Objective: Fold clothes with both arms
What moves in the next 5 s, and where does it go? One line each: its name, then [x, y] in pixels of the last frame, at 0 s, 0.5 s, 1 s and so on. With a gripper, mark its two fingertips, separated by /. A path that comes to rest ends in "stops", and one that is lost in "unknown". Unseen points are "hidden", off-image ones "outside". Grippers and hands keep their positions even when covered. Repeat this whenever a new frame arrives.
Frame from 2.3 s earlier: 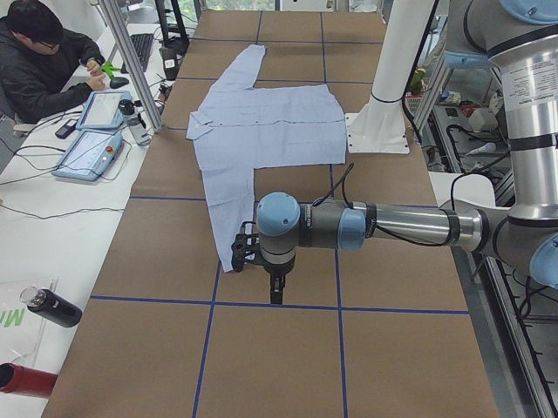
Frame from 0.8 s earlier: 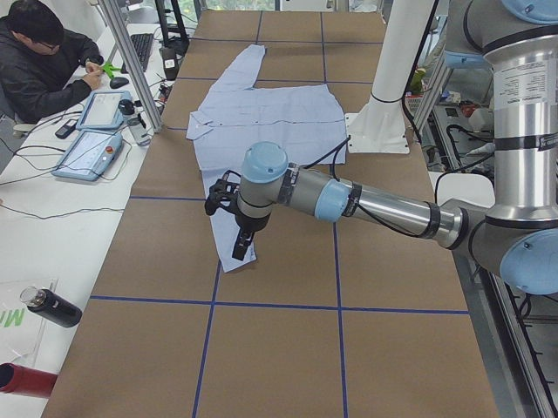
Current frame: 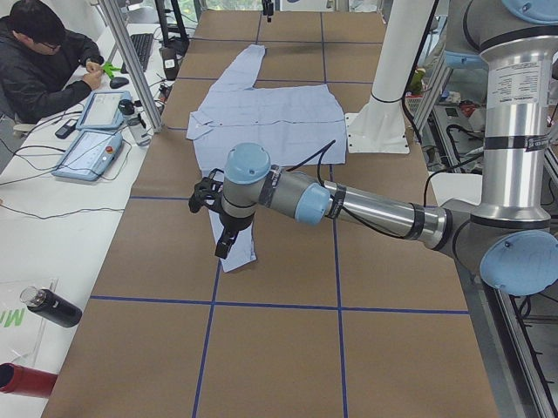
robot's right gripper: [269, 23]/[265, 17] [264, 37]/[261, 31] [265, 46]/[260, 39] [265, 49]/[260, 41] [266, 49]/[260, 41] [266, 49]/[261, 42] [266, 50]/[261, 44] [265, 50]/[262, 46] [263, 48]/[263, 48] [260, 46]/[260, 46] [253, 39]/[252, 39]

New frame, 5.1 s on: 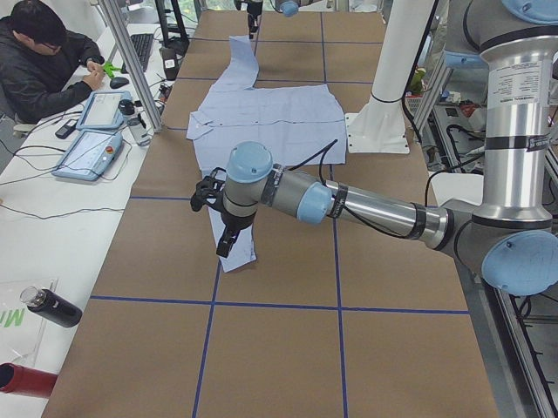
robot's right gripper: [251, 39]/[251, 39] [242, 58]/[242, 57] [236, 77]/[236, 76] [237, 99]/[237, 98] [238, 119]/[238, 117] [236, 125]/[237, 114] [232, 122]/[233, 110] [233, 125]/[236, 118] [236, 132]/[240, 126] [236, 135]/[239, 131] [235, 134]/[235, 134]

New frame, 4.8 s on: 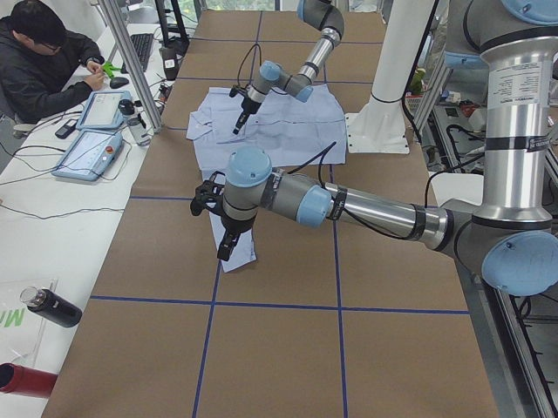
robot's left gripper: [226, 256]/[239, 229] [226, 258]/[239, 230] [226, 260]/[239, 233] [225, 258]/[238, 230] [217, 242]/[234, 217] [213, 248]/[228, 224] [217, 259]/[228, 234] [235, 258]/[240, 233] [243, 264]/[246, 239] [244, 264]/[245, 243] [244, 267]/[245, 248]
robot's right gripper: [236, 134]/[236, 133] [235, 135]/[236, 135] [236, 145]/[238, 138] [236, 145]/[238, 134] [238, 122]/[241, 109] [249, 73]/[247, 63] [262, 32]/[257, 24] [271, 17]/[266, 10] stops

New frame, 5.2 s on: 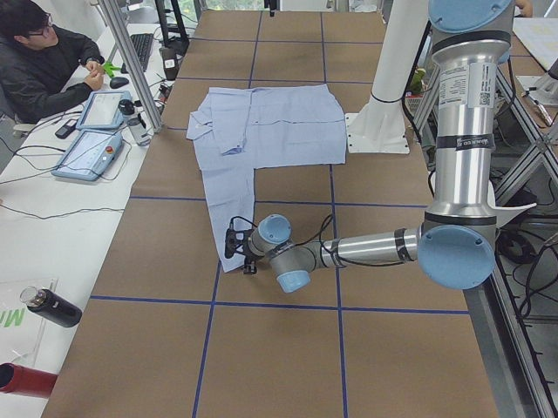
light blue shirt: [258, 146] [258, 146] [258, 145] [259, 144] [259, 142] [262, 135] [264, 131] [265, 128] stops
robot's left gripper: [244, 268]/[245, 249] [246, 267]/[247, 250] [247, 262]/[247, 253] [247, 247]/[247, 247] [244, 210]/[244, 210] [240, 143]/[240, 143] [248, 102]/[248, 102] [240, 86]/[240, 85] [231, 80]/[230, 80] [223, 74]/[223, 74] [232, 80]/[232, 79]

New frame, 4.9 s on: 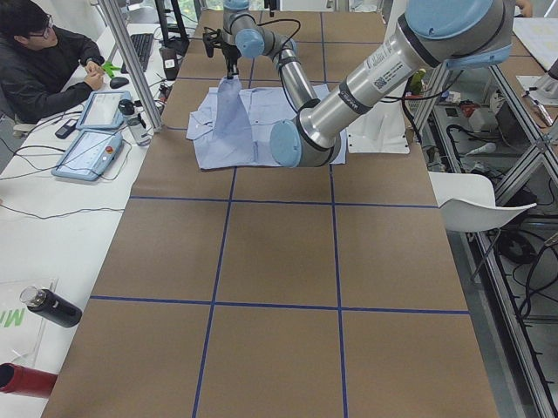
robot's left gripper: [230, 79]/[230, 79] [237, 77]/[236, 76] [240, 79]/[234, 66] [243, 84]/[237, 66] [257, 101]/[254, 83] [275, 118]/[274, 99] [297, 138]/[297, 119] [318, 156]/[315, 138] [332, 162]/[326, 145] [338, 165]/[333, 151] [341, 164]/[337, 153]
robot's right gripper: [272, 17]/[267, 9] [272, 17]/[267, 9] [272, 17]/[267, 9] [272, 17]/[266, 9] [268, 24]/[265, 17] [281, 46]/[280, 40] [303, 67]/[303, 59] [312, 77]/[312, 69] stops

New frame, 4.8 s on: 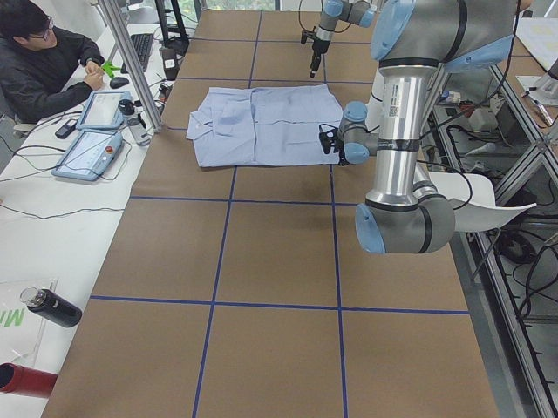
robot's left gripper: [340, 164]/[336, 152] [342, 163]/[339, 152] [344, 164]/[340, 153] [344, 162]/[341, 153] [342, 157]/[342, 156] [342, 155]/[342, 154] [342, 150]/[342, 150] stops
robot's right gripper: [312, 77]/[312, 69] [312, 77]/[312, 69] [312, 77]/[312, 69] [312, 77]/[312, 69] [312, 77]/[312, 69] [314, 74]/[313, 67] [317, 76]/[319, 71] [322, 83]/[324, 78] [324, 85]/[325, 81] stops

